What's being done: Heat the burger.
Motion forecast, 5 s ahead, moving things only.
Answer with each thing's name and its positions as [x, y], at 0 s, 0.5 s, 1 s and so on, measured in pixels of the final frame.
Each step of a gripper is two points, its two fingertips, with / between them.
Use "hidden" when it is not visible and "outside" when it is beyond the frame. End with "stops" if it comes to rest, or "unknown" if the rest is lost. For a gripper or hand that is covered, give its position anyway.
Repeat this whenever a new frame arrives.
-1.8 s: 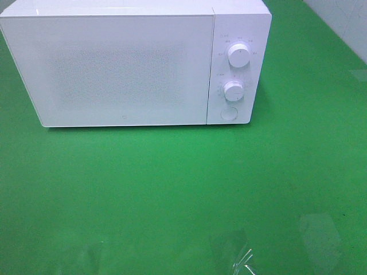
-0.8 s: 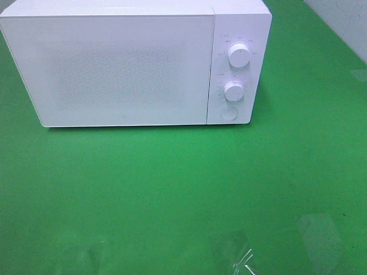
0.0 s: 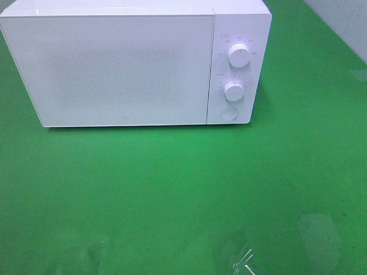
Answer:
black robot gripper: outside outside outside [359, 49]/[366, 48] [330, 77]/[338, 77] [302, 105]/[309, 107] [274, 115]/[282, 117] [248, 112]/[255, 114] [224, 107]/[231, 110] [225, 108]/[230, 111] [231, 124]/[233, 128]

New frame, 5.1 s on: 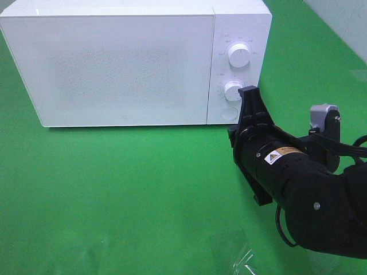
white microwave door: [112, 71] [112, 71] [112, 71] [112, 71] [112, 71] [112, 71] [112, 71] [112, 71] [112, 73] [87, 108] [48, 137]
black robot gripper: [233, 127]/[234, 132] [238, 135]/[238, 141] [236, 132]/[237, 137] [232, 123]/[232, 127] [230, 115]/[230, 120] [229, 113]/[230, 117] stops

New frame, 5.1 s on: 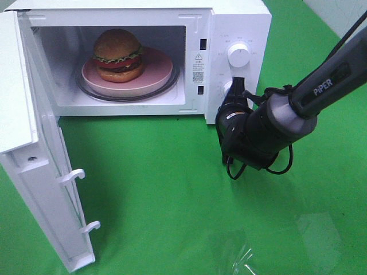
white microwave door: [40, 143] [33, 147] stops
black robot gripper: [227, 112]/[228, 116] [228, 108]/[229, 112] [221, 125]/[223, 130] [212, 136]/[215, 140] [218, 172]/[228, 176] [223, 203]/[239, 210] [235, 202]/[247, 210] [229, 163]/[243, 169] [204, 135]/[221, 140] [167, 115]/[178, 123] [150, 98]/[153, 113]

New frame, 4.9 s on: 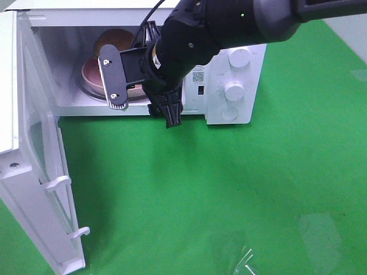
pink plate: [127, 72] [127, 72] [127, 72] [127, 72] [138, 76] [137, 80] [133, 88] [132, 92] [135, 93] [148, 97] [172, 99]
burger: [118, 56] [118, 56] [118, 56] [118, 56] [128, 59] [126, 64] [122, 70] [121, 74] [124, 73] [137, 74] [161, 74]
black robot gripper: [150, 99]/[154, 113] [147, 95]/[149, 113] [143, 91]/[145, 112] [140, 87]/[140, 111] [143, 90]/[143, 101] [144, 94]/[144, 105] [147, 101]/[148, 112] [151, 104]/[153, 116] [158, 105]/[159, 117] [174, 109]/[176, 121] [204, 113]/[206, 124]

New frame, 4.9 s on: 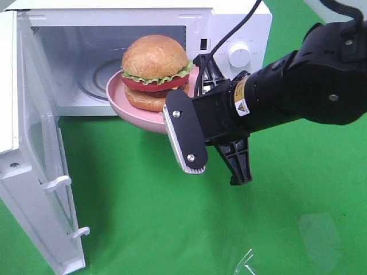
pink plate: [167, 98] [194, 101] [240, 94] [281, 95] [320, 101] [359, 108] hidden hidden hidden hidden hidden
burger: [156, 73] [183, 76] [230, 66] hidden hidden hidden hidden hidden hidden hidden hidden
black robot gripper: [198, 112]/[199, 123] [231, 117]/[232, 129] [280, 111]/[281, 123] [314, 114]/[315, 126] [338, 124]/[338, 135] [362, 133]/[362, 144] outside outside outside [366, 201]/[366, 211] [362, 205]/[363, 215]

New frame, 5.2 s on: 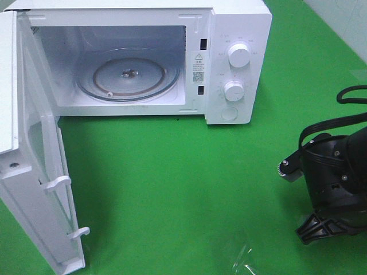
black robot gripper: [358, 206]/[360, 217] [351, 200]/[349, 218] [343, 193]/[339, 220] [334, 181]/[332, 218] [338, 176]/[352, 208] outside outside outside outside outside outside

